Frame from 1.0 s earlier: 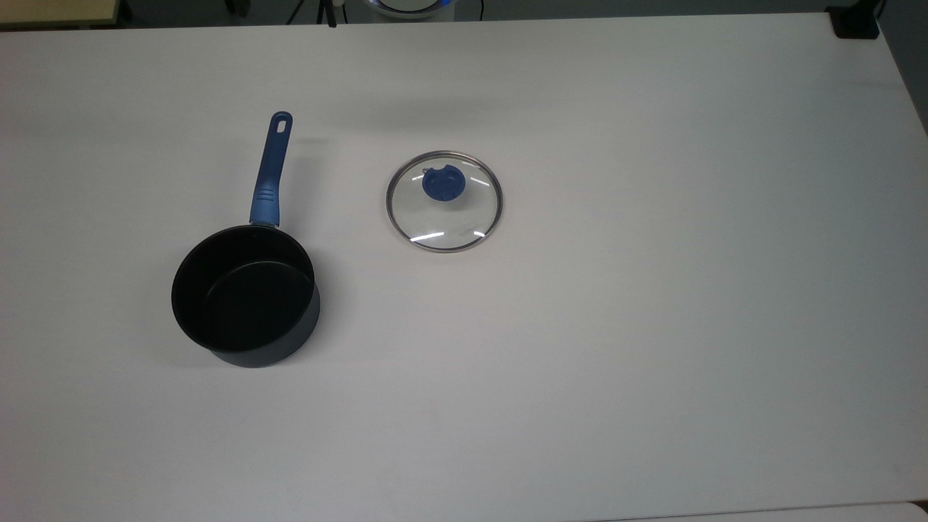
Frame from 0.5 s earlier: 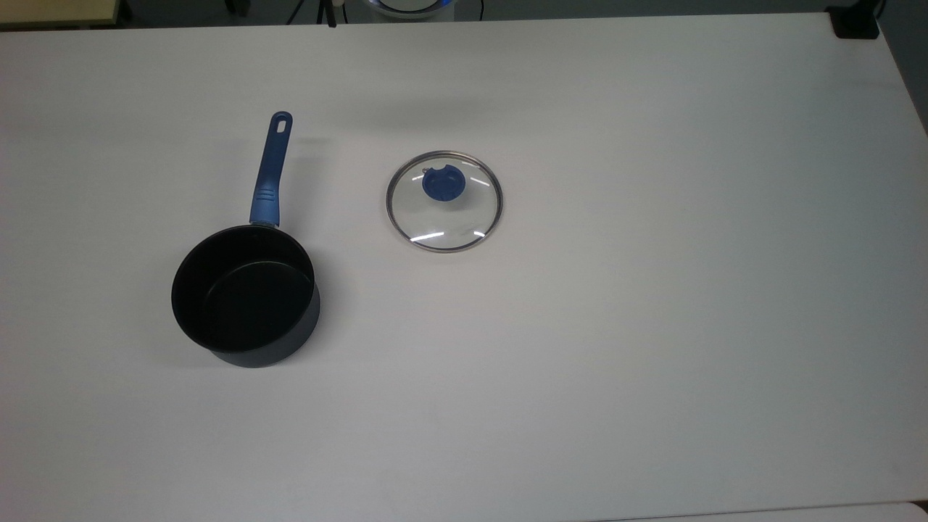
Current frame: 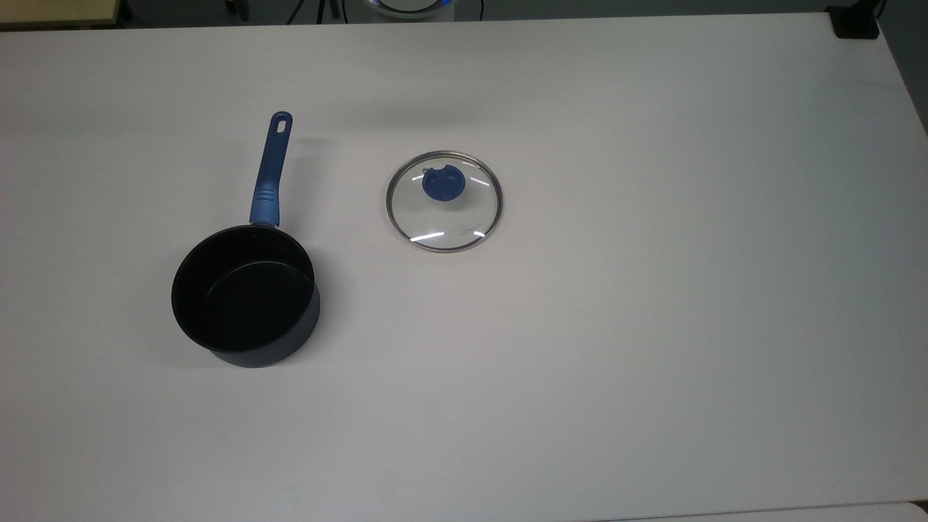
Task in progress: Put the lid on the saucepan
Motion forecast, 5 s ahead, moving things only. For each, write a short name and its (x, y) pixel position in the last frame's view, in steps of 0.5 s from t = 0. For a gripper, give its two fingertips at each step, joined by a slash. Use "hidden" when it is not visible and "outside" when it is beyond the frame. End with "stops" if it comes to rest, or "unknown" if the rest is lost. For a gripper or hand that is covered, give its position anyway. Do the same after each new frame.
glass lid with blue knob: (445, 200) (445, 200) (445, 200) (445, 200) (445, 200) (436, 186) (366, 176) (267, 219) (245, 258) (253, 274) (255, 283)
gripper: (249, 17)/(331, 13) (320, 62)/(391, 48) (400, 149)/(462, 140) (413, 184)/(474, 179) (426, 197)/(467, 196) (420, 188)/(462, 188) (351, 115)/(402, 114) (201, 180)/(254, 189) (223, 255)/(268, 266) (223, 265)/(267, 278) (213, 270)/(276, 290)

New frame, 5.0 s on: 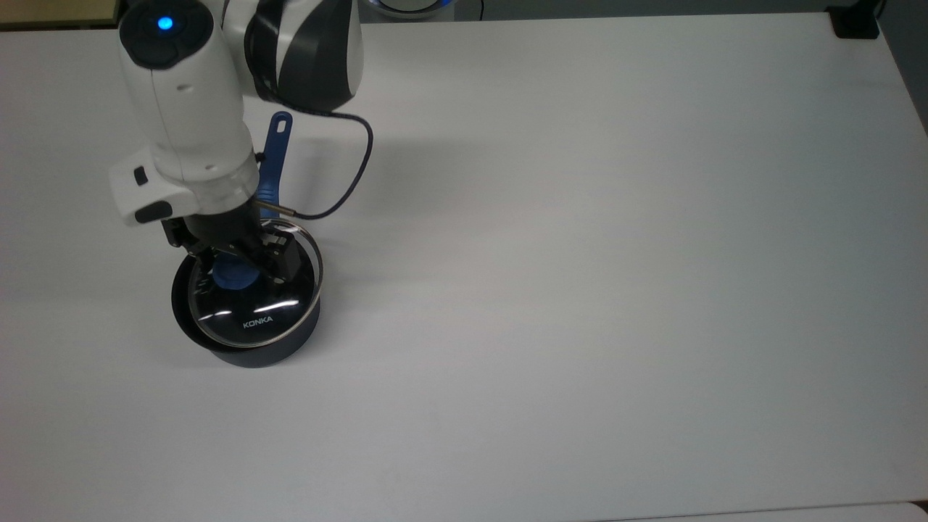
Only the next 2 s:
gripper: (214, 270)/(274, 289) (192, 262)/(260, 287) (184, 90)/(256, 121) outside/(325, 23) (242, 4)/(327, 15)

